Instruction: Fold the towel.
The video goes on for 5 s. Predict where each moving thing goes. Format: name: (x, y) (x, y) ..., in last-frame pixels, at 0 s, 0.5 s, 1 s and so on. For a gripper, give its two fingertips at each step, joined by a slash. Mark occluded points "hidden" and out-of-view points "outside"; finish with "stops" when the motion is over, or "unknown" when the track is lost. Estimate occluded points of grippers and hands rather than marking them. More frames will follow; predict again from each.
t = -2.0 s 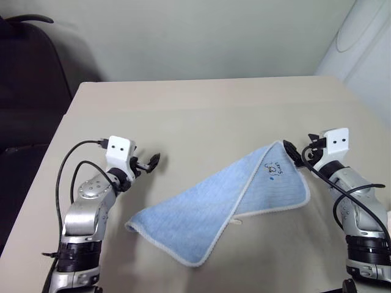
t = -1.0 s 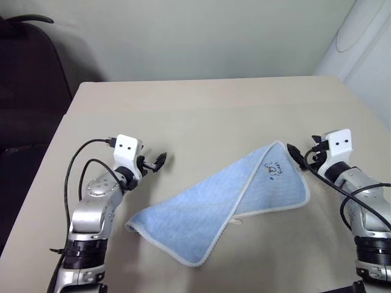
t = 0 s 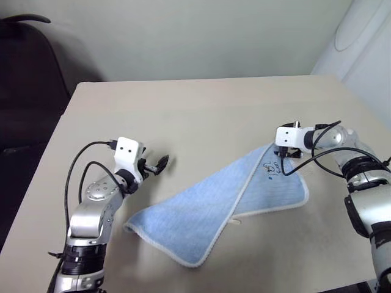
light blue towel: (222, 203) (221, 204) (221, 204) (219, 204) (219, 205) (221, 200) (224, 195) (224, 134) (211, 94) (227, 167) (216, 156)
left gripper: (145, 148)/(169, 155) (136, 150)/(158, 164) (164, 184)/(169, 214) (179, 222)/(168, 261) (189, 255)/(176, 285) (184, 226)/(179, 238) (178, 187)/(179, 190) (148, 81)/(150, 83) (141, 73)/(143, 75) (151, 180)/(154, 183) (141, 161)/(143, 163)
right gripper: (277, 129)/(274, 152) (269, 146)/(268, 151) (269, 147)/(269, 151) (266, 152)/(266, 155) (264, 156)/(263, 159) (266, 154)/(265, 157) (269, 150)/(269, 153) (298, 110)/(298, 113) (320, 100)/(318, 103) (305, 171)/(304, 174) (284, 134)/(283, 136)

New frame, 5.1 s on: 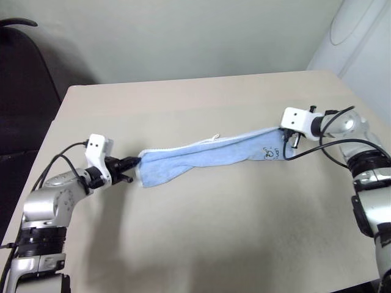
light blue towel: (214, 154) (214, 154) (214, 154) (214, 154) (215, 155) (216, 157) (213, 156) (200, 159) stops
left gripper: (139, 157)/(141, 159) (124, 159)/(142, 165) (114, 141)/(133, 144) (158, 151)/(172, 167) (156, 165)/(166, 184) (152, 179)/(159, 200) (155, 184)/(163, 200) (145, 151)/(158, 155) (147, 156)/(159, 154) (149, 161)/(159, 160) (151, 166)/(159, 165)
right gripper: (280, 126)/(279, 129) (305, 103)/(294, 123) (291, 129)/(289, 132) (274, 143)/(280, 160) (278, 143)/(282, 154) (285, 143)/(287, 148) (272, 137)/(272, 141) (223, 149)/(221, 155) (230, 143)/(225, 155) (230, 147)/(226, 155) (229, 151)/(227, 156)

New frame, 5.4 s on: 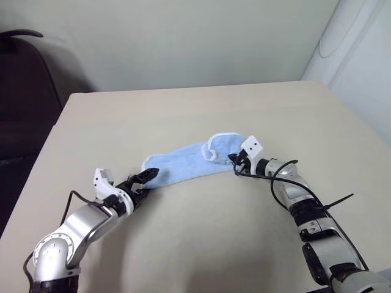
light blue towel: (199, 160) (199, 159) (205, 154) (220, 152) (236, 153) (237, 151) (235, 151) (235, 151) (229, 151) (274, 140) (345, 156)
left gripper: (153, 170)/(159, 170) (155, 173)/(156, 175) (158, 149)/(160, 151) (203, 143)/(205, 145) (266, 151)/(268, 154) (223, 134)/(226, 136) (212, 149)/(214, 151) (165, 149)/(168, 150) (157, 152)/(160, 153) (166, 153)/(169, 154) (179, 151)/(182, 152)
right gripper: (229, 154)/(228, 156) (229, 154)/(228, 156) (236, 145)/(235, 147) (263, 134)/(262, 136) (294, 125)/(293, 126) (254, 135)/(253, 137) (244, 148)/(240, 151) (261, 139)/(246, 145) (238, 149)/(236, 152) (283, 137)/(283, 140) (347, 161)/(346, 164)

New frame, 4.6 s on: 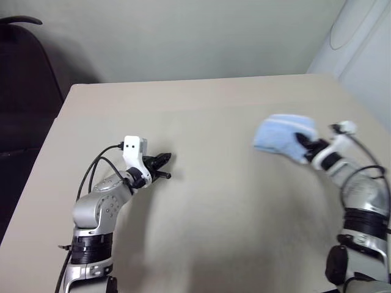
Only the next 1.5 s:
light blue towel: (286, 137) (346, 157) (348, 158) (345, 156)
left gripper: (168, 153)/(171, 154) (179, 152)/(182, 152) (177, 152)/(180, 153) (175, 144)/(178, 145)
right gripper: (295, 133)/(296, 136) (350, 160)/(349, 164) (356, 151)/(347, 157) (298, 129)/(272, 136)

